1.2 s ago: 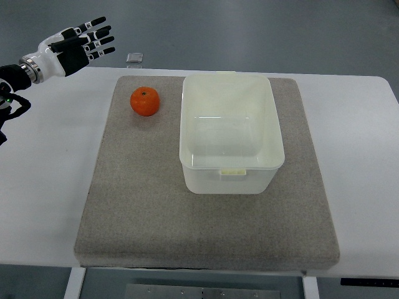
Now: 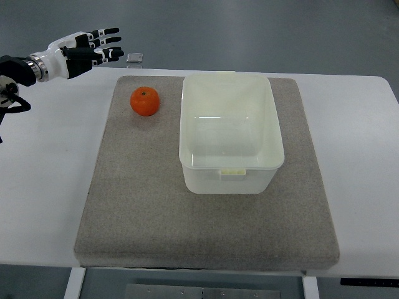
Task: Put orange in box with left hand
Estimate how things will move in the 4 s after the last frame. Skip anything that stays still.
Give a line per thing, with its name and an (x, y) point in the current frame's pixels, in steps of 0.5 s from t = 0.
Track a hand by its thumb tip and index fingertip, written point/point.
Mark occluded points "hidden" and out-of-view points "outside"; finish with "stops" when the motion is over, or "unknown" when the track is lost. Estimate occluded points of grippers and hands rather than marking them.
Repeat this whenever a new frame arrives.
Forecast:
orange: (145, 102) (145, 102) (145, 102) (144, 97) (143, 84) (142, 71) (141, 59) (140, 46) (140, 35)
left robot hand: (123, 54)/(118, 30) (124, 73)/(129, 43) (124, 92)/(139, 56) (125, 100)/(146, 60) (127, 91)/(148, 53) (129, 82)/(150, 45) (131, 72)/(151, 37) (133, 63)/(153, 29) (135, 55)/(154, 22)

